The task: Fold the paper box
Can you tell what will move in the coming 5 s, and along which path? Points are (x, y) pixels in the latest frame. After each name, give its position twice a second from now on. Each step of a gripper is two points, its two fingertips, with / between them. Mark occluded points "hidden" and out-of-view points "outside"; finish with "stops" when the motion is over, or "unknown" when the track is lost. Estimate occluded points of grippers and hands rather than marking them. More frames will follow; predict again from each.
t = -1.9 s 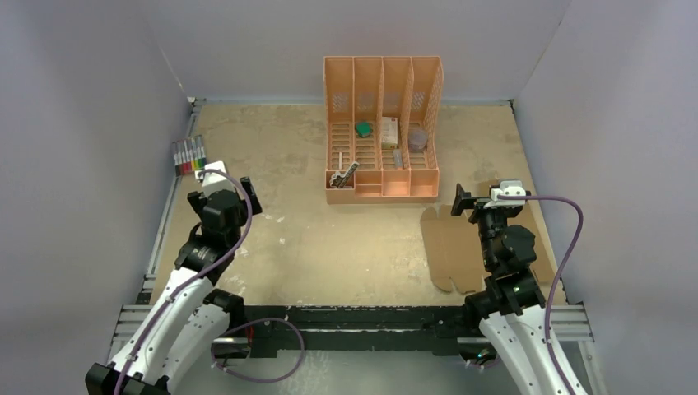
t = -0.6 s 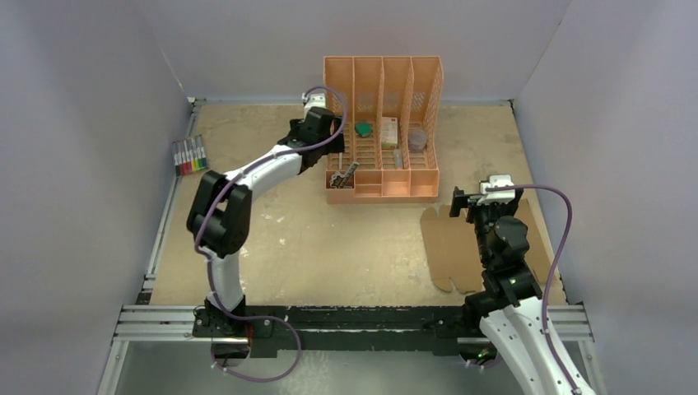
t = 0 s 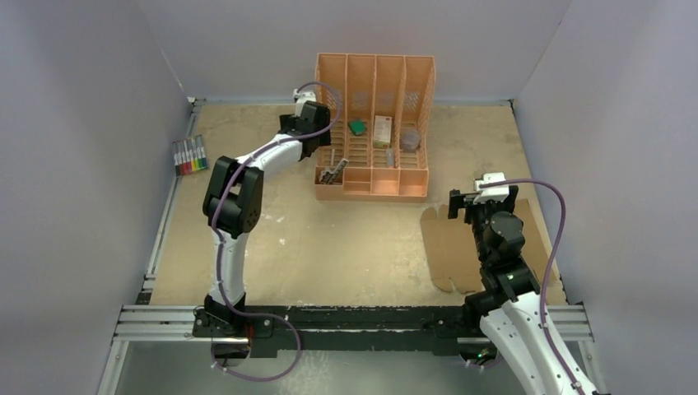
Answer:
orange desk organizer: (373, 131) (306, 127) (269, 129) (265, 129) (263, 129) (263, 129) (263, 129) (263, 129) (263, 129) (262, 129) (252, 127)
brown cardboard box blank: (485, 243) (485, 243) (485, 243) (485, 243) (485, 243) (479, 238) (452, 223) (416, 207) stops
robot's left gripper: (289, 140)/(317, 137) (226, 139)/(254, 133) (188, 140)/(216, 132) (194, 132)/(224, 119) (272, 164)/(304, 163) (290, 166)/(322, 171) (291, 166)/(323, 170) (291, 169)/(323, 172) (310, 175)/(340, 176) (323, 157)/(350, 160) (310, 136)/(337, 137)
robot's right gripper: (454, 189)/(491, 186) (453, 190)/(489, 186) (450, 190)/(486, 185) (452, 192)/(485, 197) (470, 200)/(497, 215) (456, 201)/(483, 213) (395, 192)/(421, 191) (374, 196)/(398, 189) (400, 214)/(428, 210) (401, 207)/(429, 205) (396, 218)/(424, 219)

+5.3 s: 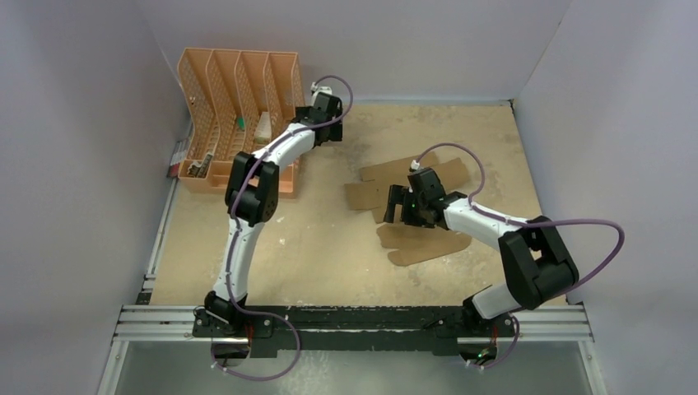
brown cardboard box blank: (414, 208) (412, 208) (409, 207) (407, 206) (406, 206) (406, 206) (401, 209) (395, 212) (377, 218) (372, 224) (373, 227)
robot's left gripper: (306, 135)/(332, 135) (315, 152)/(344, 150) (315, 191)/(342, 188) (318, 190)/(342, 187) (330, 191)/(349, 188) (339, 189)/(352, 187) (337, 189)/(346, 187) (337, 185)/(338, 185) (327, 179)/(328, 179) stops
robot's right gripper: (385, 219)/(412, 222) (376, 212)/(403, 214) (382, 226)/(411, 226) (371, 225)/(400, 223) (422, 183)/(450, 186) (457, 171)/(477, 179) (452, 177)/(458, 180) (450, 188)/(451, 188) (454, 175)/(470, 179) (410, 159)/(427, 154) (383, 174)/(391, 169)

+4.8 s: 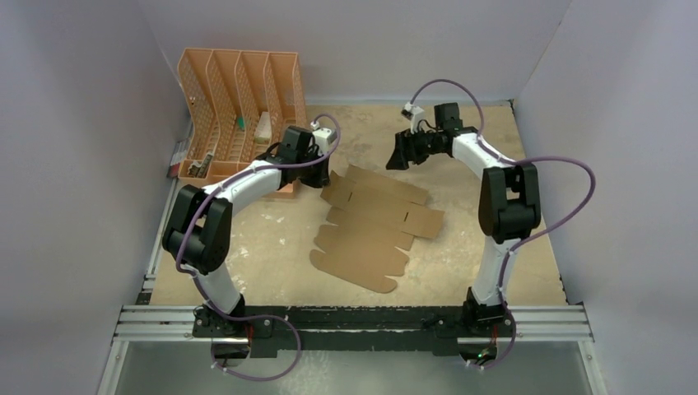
robot's left gripper: (328, 182)/(330, 183) (328, 183)/(329, 184) (327, 184)/(329, 184) (314, 178)/(322, 180) (308, 181)/(323, 182) (314, 172)/(331, 172) (335, 147)/(350, 146) (352, 152)/(360, 149) (357, 171)/(366, 167) (367, 177)/(375, 173) (343, 185)/(356, 183)
robot's right gripper: (388, 166)/(400, 160) (381, 182)/(385, 179) (380, 186)/(381, 185) (383, 181)/(383, 181) (385, 183)/(385, 183) (383, 179)/(383, 179) (386, 179)/(386, 179) (386, 178)/(386, 178) (387, 175)/(387, 175) (387, 178)/(387, 178) (385, 182)/(385, 182)

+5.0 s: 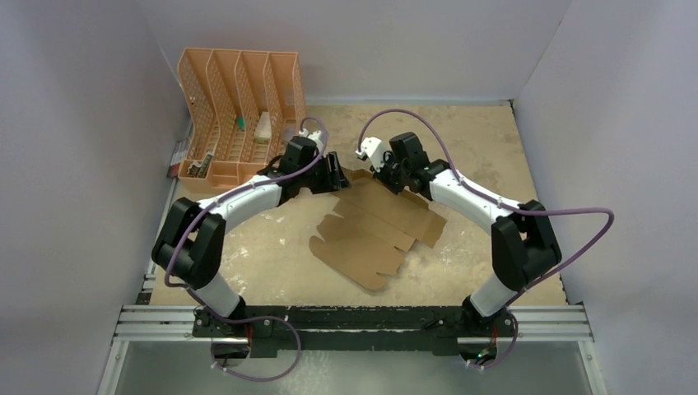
brown cardboard box blank: (375, 228) (375, 228) (375, 230) (374, 232) (375, 233) (376, 233) (376, 231) (380, 226) (390, 211) (395, 209) (395, 215)
robot's left gripper: (337, 187)/(350, 185) (327, 204)/(342, 203) (337, 203)/(350, 202) (344, 199)/(356, 198) (334, 204)/(349, 203) (341, 204)/(352, 203) (350, 203)/(360, 201) (347, 202)/(358, 201) (316, 173)/(329, 172) (321, 166)/(334, 166) (336, 173)/(342, 175)
robot's right gripper: (385, 181)/(385, 181) (383, 183)/(383, 183) (383, 183)/(383, 183) (382, 185)/(382, 185) (382, 187)/(382, 187) (383, 186)/(383, 186) (381, 185)/(381, 185) (386, 178)/(386, 178) (387, 164)/(387, 164) (385, 170)/(385, 170) (384, 173)/(384, 173)

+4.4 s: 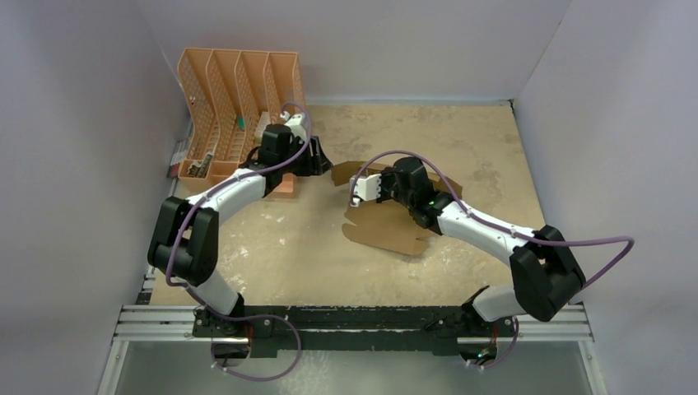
brown cardboard box blank: (395, 208) (395, 214) (396, 220) (395, 224) (394, 227) (394, 222) (389, 220) (385, 219) stops
robot's left gripper: (318, 166)/(332, 166) (334, 172)/(343, 174) (342, 182)/(344, 183) (349, 193)/(351, 193) (355, 199)/(357, 199) (355, 205)/(357, 206) (348, 196)/(351, 197) (329, 176)/(340, 178) (327, 190)/(341, 197) (333, 202)/(347, 212) (342, 189)/(357, 198)
robot's right gripper: (385, 169)/(385, 169) (383, 172)/(383, 172) (385, 180)/(385, 180) (380, 185)/(380, 185) (381, 192)/(381, 192) (379, 193)/(379, 193) (374, 190)/(374, 190) stops

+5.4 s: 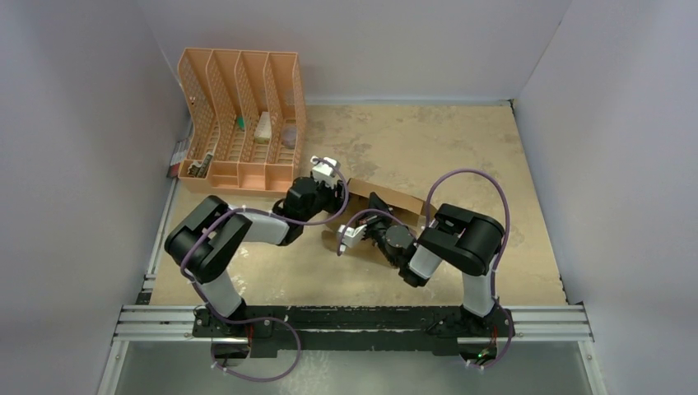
brown cardboard box blank: (381, 223) (378, 222) (378, 222) (378, 221) (377, 218) (374, 216) (368, 216) (362, 217) (354, 217) stops
robot's left gripper: (337, 187)/(351, 193) (339, 185)/(353, 188) (340, 184)/(354, 186) (340, 184)/(348, 184) (335, 184)/(342, 183) (325, 185)/(336, 182) (313, 192)/(331, 188) (304, 194)/(326, 190) (298, 167)/(324, 164) (311, 176)/(335, 175) (324, 182)/(344, 182)
robot's right gripper: (369, 193)/(369, 193) (369, 194)/(369, 194) (368, 195)/(368, 195) (365, 195)/(365, 195) (363, 196)/(363, 196) (364, 199)/(364, 197) (363, 200)/(366, 191) (368, 208)/(375, 191) (399, 197)/(418, 181) (398, 202)/(418, 191) (394, 205)/(413, 193)

